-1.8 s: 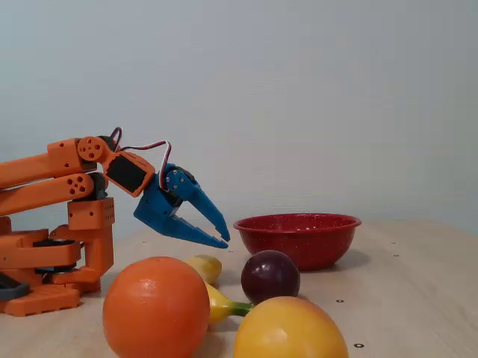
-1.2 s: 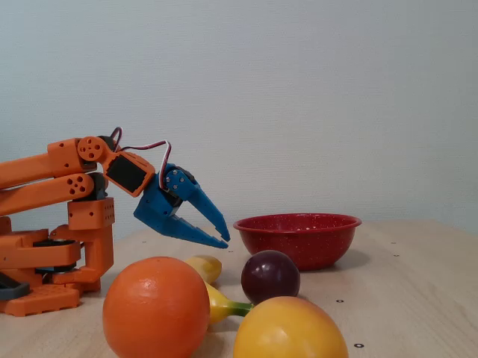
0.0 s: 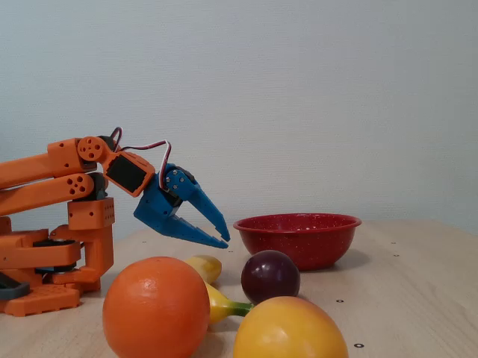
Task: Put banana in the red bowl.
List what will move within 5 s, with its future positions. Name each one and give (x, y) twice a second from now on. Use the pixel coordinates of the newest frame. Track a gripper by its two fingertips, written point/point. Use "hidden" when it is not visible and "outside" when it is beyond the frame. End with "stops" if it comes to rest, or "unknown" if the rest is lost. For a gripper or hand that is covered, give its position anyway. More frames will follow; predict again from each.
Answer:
gripper: (219, 273)/(219, 273) (219, 273)/(219, 273) (217, 276)/(217, 276) (214, 264)/(214, 264) (224, 214)/(224, 214) (210, 166)/(210, 166) (182, 160)/(191, 155) (164, 186)/(175, 183) (168, 229)/(189, 224) (172, 253)/(200, 248) (166, 262)/(209, 259)

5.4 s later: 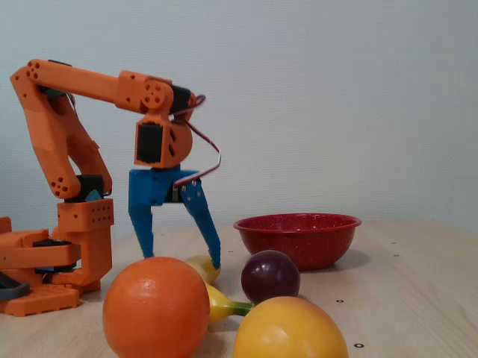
yellow banana: (199, 289) (199, 289) (206, 291) (209, 291) (205, 289) (220, 271) (240, 208) (263, 177) (291, 168) (305, 178) (304, 186)
gripper: (156, 274)/(211, 275) (162, 296)/(219, 299) (168, 305)/(225, 306) (172, 306)/(205, 306) (166, 302)/(199, 303) (174, 285)/(207, 284) (199, 235)/(232, 231) (228, 207)/(258, 199) (269, 195)/(288, 183) (293, 204)/(305, 190) (287, 217)/(301, 203)

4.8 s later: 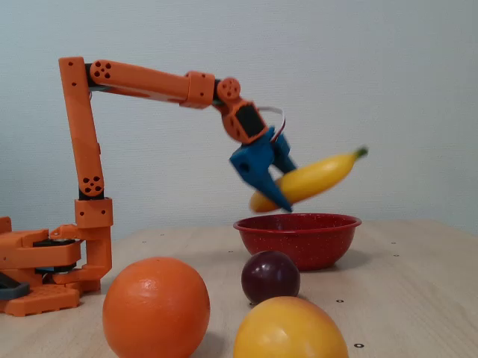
yellow banana: (307, 181) (300, 195) (289, 212) (287, 220) stops
gripper: (293, 208)/(305, 193) (286, 221)/(299, 207) (286, 221)/(305, 199) (301, 191)/(301, 191) (300, 150)/(300, 150) (260, 164)/(260, 164) (199, 221)/(199, 221) (184, 260)/(184, 260) (187, 291)/(187, 291) (192, 291)/(192, 291) (192, 291)/(192, 291)

